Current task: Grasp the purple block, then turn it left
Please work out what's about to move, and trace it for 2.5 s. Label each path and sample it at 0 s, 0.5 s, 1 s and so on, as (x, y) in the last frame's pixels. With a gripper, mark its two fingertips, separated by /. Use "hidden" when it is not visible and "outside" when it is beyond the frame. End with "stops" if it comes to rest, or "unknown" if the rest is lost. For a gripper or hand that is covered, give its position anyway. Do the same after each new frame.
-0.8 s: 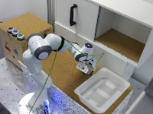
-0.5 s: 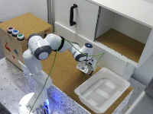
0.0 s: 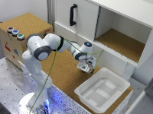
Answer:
purple block: (83, 71) (82, 66) (82, 65) (82, 68) stops
gripper: (86, 68)/(84, 67) (85, 64)/(82, 63) (84, 62)/(81, 63) (84, 64)/(81, 66) (84, 65)/(82, 66) (85, 61)/(81, 65)

